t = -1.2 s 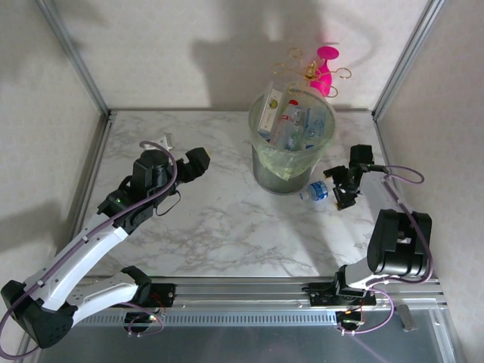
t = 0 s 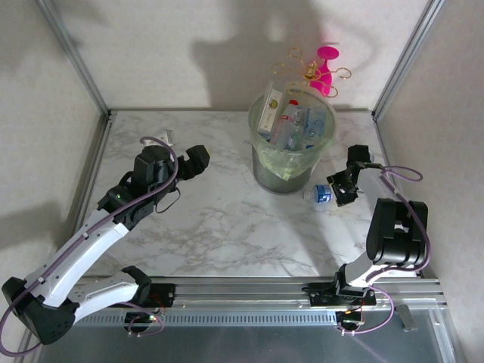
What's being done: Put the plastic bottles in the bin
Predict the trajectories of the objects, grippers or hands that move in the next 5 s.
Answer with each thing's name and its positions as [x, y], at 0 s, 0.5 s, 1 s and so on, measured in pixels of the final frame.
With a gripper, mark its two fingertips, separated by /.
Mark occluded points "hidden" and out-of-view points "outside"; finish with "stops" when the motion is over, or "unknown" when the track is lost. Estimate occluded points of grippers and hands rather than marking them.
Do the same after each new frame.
clear plastic bottle with blue label and white cap: [328, 193] [334, 186] [352, 162] [329, 147] [304, 132] [283, 122] [279, 133] [278, 131] [275, 133] [274, 135] [277, 137]
robot's left gripper: [181, 158]/[203, 149] [185, 152]/[208, 144] [191, 148]/[214, 140] [194, 144]/[216, 136] [193, 144]/[215, 136] [190, 144]/[212, 136] [190, 148]/[212, 140] [189, 148]/[211, 140] [187, 141]/[210, 134] [181, 139]/[205, 132] [176, 137]/[204, 131]
robot's right gripper: [331, 186]/[337, 200] [340, 179]/[345, 192] [358, 153]/[365, 166] [362, 117]/[373, 128] [308, 92]/[323, 96] [277, 112]/[293, 114] [273, 124]/[291, 125] [275, 114]/[298, 116] [275, 113]/[286, 114] [274, 114]/[285, 116] [264, 100]/[278, 101]

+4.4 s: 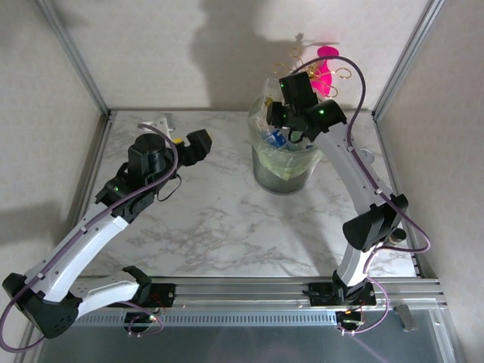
clear plastic bottle with blue label and white cap: [274, 135] [277, 137] [281, 140] stops
robot's left gripper: [182, 139]/[205, 132] [177, 138]/[204, 131] [169, 135]/[197, 128] [154, 139]/[183, 130] [166, 152]/[197, 157] [155, 174]/[185, 175] [138, 193]/[166, 189] [143, 172]/[169, 167] [143, 175]/[169, 171] [139, 175]/[165, 171] [137, 176]/[163, 170]
robot's right gripper: [273, 115]/[284, 117] [268, 100]/[282, 102] [264, 122]/[275, 123] [267, 106]/[297, 106] [313, 134]/[348, 134] [325, 180]/[356, 184] [311, 193]/[339, 191] [325, 185]/[351, 189] [327, 177]/[353, 181] [326, 173]/[352, 177] [326, 173]/[352, 177]

